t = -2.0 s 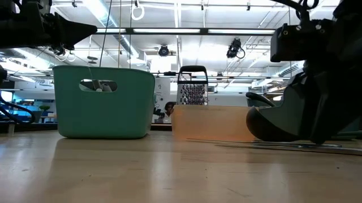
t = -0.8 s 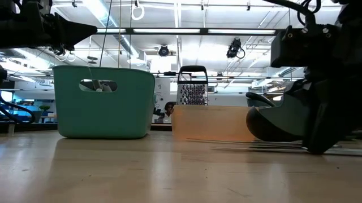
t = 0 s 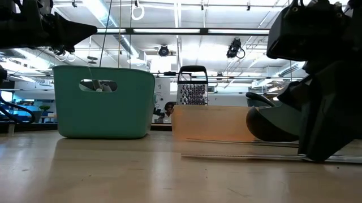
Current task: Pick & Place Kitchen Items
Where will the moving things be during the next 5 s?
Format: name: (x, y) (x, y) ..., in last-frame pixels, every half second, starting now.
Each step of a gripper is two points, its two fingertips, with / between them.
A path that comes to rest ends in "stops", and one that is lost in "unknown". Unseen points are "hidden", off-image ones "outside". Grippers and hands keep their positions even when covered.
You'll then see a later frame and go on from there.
serrated steel knife: (281, 158) (279, 158) (280, 155) (280, 102) hidden hidden hidden (317, 2) (309, 10) (300, 15) (291, 10)
robot's right gripper: (314, 164)/(308, 163) (312, 162)/(306, 162) (306, 152)/(301, 152) (289, 116)/(285, 117) (263, 14)/(260, 19) outside outside outside outside (296, 10)/(295, 13) (290, 3)/(290, 5)

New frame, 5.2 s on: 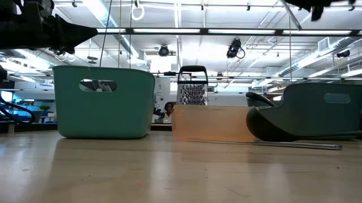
serrated steel knife: (287, 8) (244, 12) (213, 54) (208, 80) (208, 98) (208, 112) hidden hidden hidden hidden hidden
robot's right gripper: outside (234, 4)/(235, 6) (205, 54)/(206, 55) (201, 77)/(202, 79) (203, 97)/(204, 97) (201, 111)/(203, 112) (205, 121)/(206, 122) (204, 128)/(206, 128) (203, 127)/(207, 128) (191, 67)/(193, 69) outside

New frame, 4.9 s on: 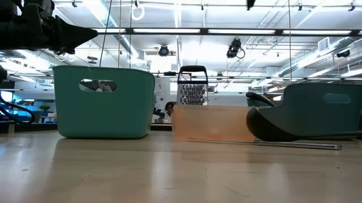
robot's left gripper: (97, 35)/(97, 34) (97, 35)/(97, 35) (97, 35)/(97, 35) (97, 35)/(97, 35) (97, 35)/(97, 35) (96, 31)/(96, 31) (125, 16)/(125, 16) (208, 4)/(207, 1) (269, 71)/(263, 79) (266, 104)/(252, 121) (258, 113)/(243, 127)
robot's right gripper: outside outside outside (288, 11)/(288, 11) (285, 21)/(285, 21) (285, 23)/(285, 23) (285, 23)/(285, 23) (285, 29)/(284, 30) (285, 29)/(285, 29) (286, 31)/(286, 31) (286, 32)/(286, 33)

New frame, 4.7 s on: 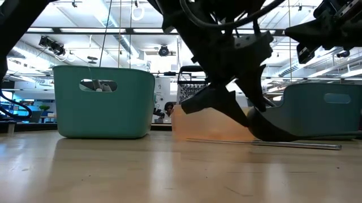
black ladle: (308, 130) (301, 129) (300, 129) (303, 129) stops
robot's left gripper: (261, 110)/(246, 125) (254, 120)/(238, 134) (249, 121)/(242, 127) (246, 123)/(245, 123) (253, 102)/(252, 104) outside (115, 3)/(115, 3) (107, 18)/(106, 17) (107, 20)/(107, 19) stops
robot's right gripper: (286, 32)/(286, 32) (286, 33)/(286, 33) (286, 33)/(286, 33) (286, 33)/(286, 33) (285, 31)/(285, 31) (284, 30)/(284, 31) (284, 28)/(283, 29) (278, 34)/(278, 34) (293, 46)/(292, 48) outside/(361, 88) outside

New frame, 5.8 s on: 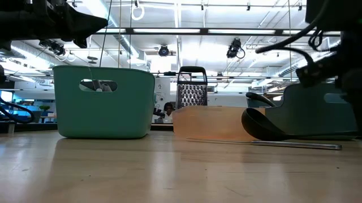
black ladle: (304, 130) (303, 130) (301, 124) (295, 87) (282, 15) (284, 30) (287, 45) (290, 58) (299, 67) (307, 71) (311, 76)
robot's right gripper: outside outside outside (352, 107)/(350, 109) (283, 28)/(284, 29) (262, 45)/(262, 44) (281, 59)/(281, 57) (297, 63)/(295, 61) (306, 70)/(304, 68) (322, 78)/(319, 76) (327, 80)/(325, 78)

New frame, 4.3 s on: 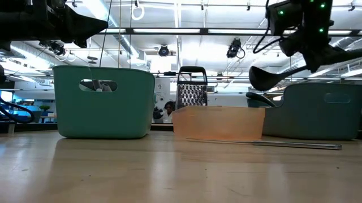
black ladle: (305, 69) (309, 74) (313, 81) (313, 87) (314, 88) (310, 89) (308, 94) (306, 98) (304, 101) stops
robot's right gripper: (312, 72)/(310, 70) (323, 79)/(322, 76) (334, 82)/(333, 80) (332, 88)/(330, 86) (330, 88)/(326, 87) (311, 92)/(307, 90) (310, 98)/(306, 97) (310, 96)/(305, 94) (293, 73)/(291, 71) outside outside

